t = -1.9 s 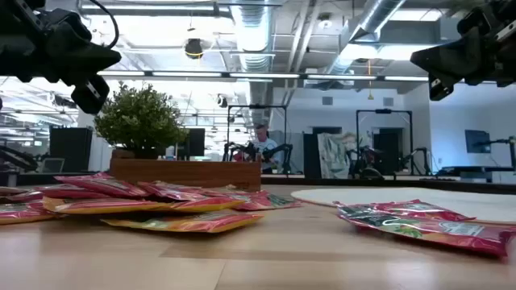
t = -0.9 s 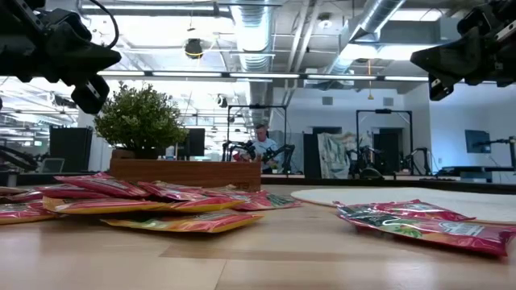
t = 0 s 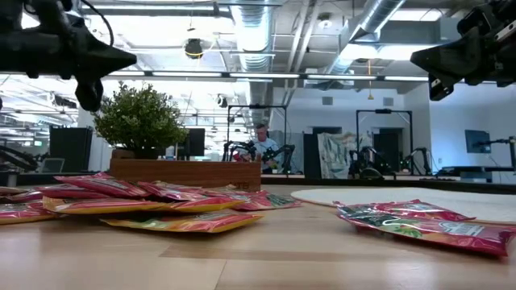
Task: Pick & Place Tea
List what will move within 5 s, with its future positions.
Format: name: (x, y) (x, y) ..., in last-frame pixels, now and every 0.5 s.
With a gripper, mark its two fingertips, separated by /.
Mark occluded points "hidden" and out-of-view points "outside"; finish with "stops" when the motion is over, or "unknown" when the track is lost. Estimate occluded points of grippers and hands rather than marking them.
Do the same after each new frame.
wooden tea box: (185, 176) (185, 176) (185, 176) (185, 176) (185, 176) (188, 170) (212, 158) (315, 128) (372, 120) (383, 135) (388, 150)
white round placemat: (423, 201) (423, 201) (423, 201) (423, 201) (423, 201) (423, 201) (423, 201) (423, 201) (423, 201) (416, 201) (413, 201)
red tea packet: (429, 230) (429, 230) (429, 230) (429, 230) (429, 230) (429, 230) (429, 230) (429, 230) (429, 230) (419, 230) (412, 229)
red tea packet: (406, 212) (406, 212) (406, 212) (406, 212) (406, 212) (406, 212) (406, 212) (406, 212) (406, 212) (379, 211) (361, 210)
robot's left gripper: (137, 61)/(137, 61) (165, 68)/(165, 68) (219, 98)/(222, 101) (241, 118)/(240, 119) (234, 164)/(232, 165) (233, 172)/(233, 173) (258, 137)/(258, 137) (357, 104)/(358, 103) (399, 107)/(400, 106) (412, 132)/(413, 131) (418, 143)/(419, 143)

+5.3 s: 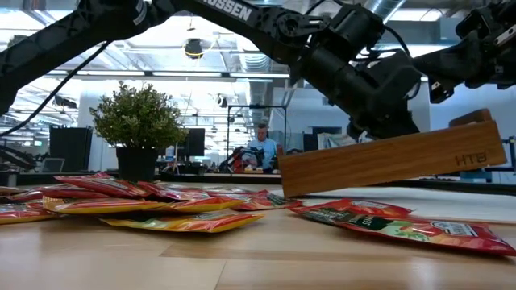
wooden tea box: (392, 158) (407, 176) (411, 180) (411, 180) (411, 180) (424, 180) (425, 180) (417, 180) (397, 180) (365, 179) (346, 178)
white round placemat: (411, 201) (414, 201) (414, 201) (414, 201) (414, 201) (414, 201) (414, 201) (409, 201) (398, 200) (381, 198) (359, 196)
red tea packet: (409, 229) (413, 229) (414, 230) (414, 230) (414, 230) (414, 230) (414, 230) (409, 228) (420, 227) (425, 226) (425, 226)
red tea packet: (353, 210) (365, 211) (368, 211) (368, 211) (368, 211) (368, 211) (368, 211) (350, 210) (320, 209) (310, 209) (310, 209)
robot's left gripper: (423, 149)/(425, 148) (430, 138)/(439, 136) (362, 97)/(364, 96) (254, 124)/(254, 124) (269, 166)/(269, 166) (310, 182)/(310, 182) (284, 194)/(284, 194) (281, 193)/(281, 193) (268, 195)/(269, 195) (255, 194)/(255, 194) (243, 184)/(243, 184)
robot's right gripper: (411, 62)/(411, 62) (411, 61)/(411, 61) (411, 62)/(411, 62) (411, 62)/(411, 62) (411, 62)/(411, 62) (411, 62)/(411, 62) (411, 62)/(411, 62) (413, 29)/(413, 29) (382, 123)/(382, 123) (366, 182)/(366, 182) (336, 189)/(336, 189)

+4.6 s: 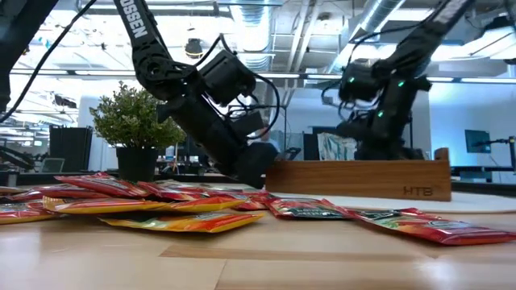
wooden tea box: (358, 179) (343, 177) stops
white round placemat: (377, 198) (355, 195) stops
red tea packet: (425, 226) (425, 226) (425, 226) (425, 226) (425, 226) (424, 224) (427, 218) (436, 212) (424, 230) (425, 230) (429, 223)
robot's left gripper: (252, 194)/(252, 194) (241, 179)/(241, 179) (203, 136)/(203, 136) (174, 115)/(174, 115) (164, 118)/(164, 118) (156, 165)/(156, 165) (159, 160)/(159, 160) (165, 137)/(165, 137) (183, 106)/(183, 106) (326, 246)/(326, 246) (363, 240)/(363, 240)
robot's right gripper: (364, 190)/(364, 190) (334, 187)/(334, 187) (327, 127)/(327, 127) outside (372, 147)/(366, 164) (410, 235)/(395, 233) (412, 227)/(411, 227) (399, 127)/(399, 127) (405, 143)/(404, 144) (438, 180)/(447, 217) (405, 205)/(419, 237)

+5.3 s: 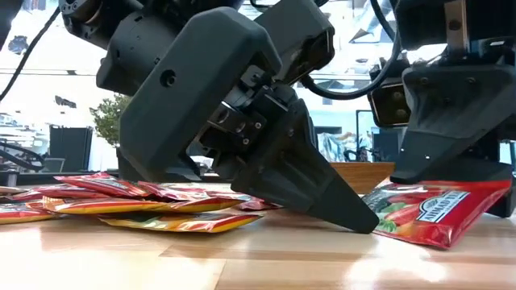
red tea packet: (433, 211) (423, 197) (384, 149) (345, 101) (311, 71) (299, 114) (293, 138) (292, 144) (292, 153) (293, 162) (293, 168)
robot's left gripper: (359, 241)/(359, 241) (291, 151)/(291, 151) (310, 38)/(311, 16) (313, 40)/(316, 31) (299, 61)/(299, 61) (292, 107)/(292, 107) (290, 129)/(290, 129) (288, 131)/(288, 131) (290, 147)/(290, 147) (285, 145)/(288, 147) (277, 88)/(281, 91)
robot's right gripper: (402, 212)/(410, 237) (413, 196)/(413, 197) (337, 56)/(337, 56) (322, 51)/(323, 51) (359, 61)/(362, 67) (371, 59)/(373, 69) (368, 54)/(371, 65) stops

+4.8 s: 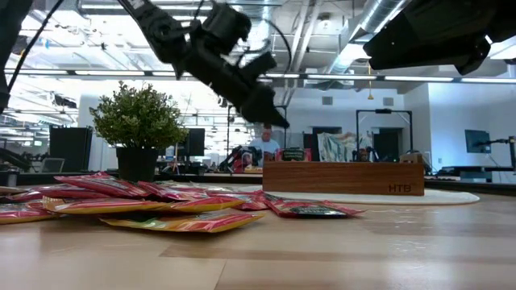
beige tea packet: (216, 192) (216, 192) (216, 192) (216, 192) (216, 192) (225, 184) (257, 154) (258, 137) (294, 125) (338, 114) (336, 142)
robot's left gripper: (284, 119)/(288, 123) (232, 48)/(231, 48) (170, 134)/(172, 132) (188, 173)/(197, 164) (199, 193)/(209, 181) (206, 187)/(206, 186) (244, 122)/(244, 122) (237, 113)/(237, 113) (237, 113)/(237, 113) (195, 77)/(195, 76) (168, 39)/(163, 32)
robot's right gripper: (368, 53)/(371, 64) (362, 52)/(365, 63) (284, 105)/(291, 115) (272, 92)/(278, 103) (272, 92)/(278, 103) (274, 90)/(281, 101) (303, 99)/(312, 106) (267, 104)/(277, 107) (258, 104)/(258, 104) (335, 92)/(335, 92) (329, 115)/(329, 115)

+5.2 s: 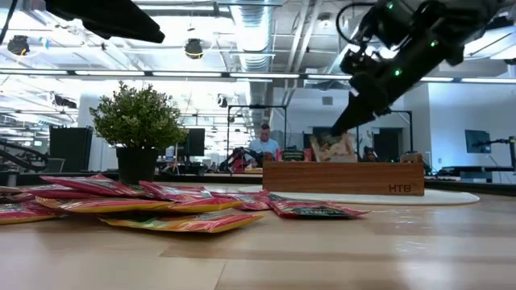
beige tea packet: (335, 154) (328, 167) (327, 170) (327, 170) (327, 170) (327, 170) (327, 170) (327, 170) hidden hidden (327, 170)
yellow and red tea packet: (198, 205) (198, 205) (198, 205) (198, 205) (198, 205) (198, 205) (194, 205) (178, 206) (178, 206) (209, 184) (280, 101)
yellow and red tea packet: (184, 222) (184, 222) (184, 222) (184, 222) (184, 222) (184, 222) (183, 222) (176, 222) (179, 226) (206, 228) (263, 220)
yellow and red tea packet: (105, 205) (105, 205) (105, 205) (105, 205) (105, 205) (105, 205) (104, 204) (106, 204) (108, 204) (108, 205) (111, 215)
robot's left gripper: (163, 34)/(158, 27) (162, 30)/(156, 22) (155, 19)/(148, 8) (115, 54)/(99, 46) (62, 150)/(18, 160) (93, 133)/(70, 137) (118, 159)/(114, 161) (80, 188)/(73, 190) (131, 206)/(127, 208) (117, 113)/(113, 113) (159, 83)/(158, 83)
robot's right gripper: (330, 134)/(330, 134) (327, 148)/(328, 147) (312, 53)/(315, 58) (216, 34)/(225, 45) (180, 126)/(215, 146) (215, 147)/(241, 169) (216, 184)/(240, 202) (189, 189)/(211, 212) (186, 194)/(192, 200) (241, 178)/(241, 178) (319, 83)/(319, 83)

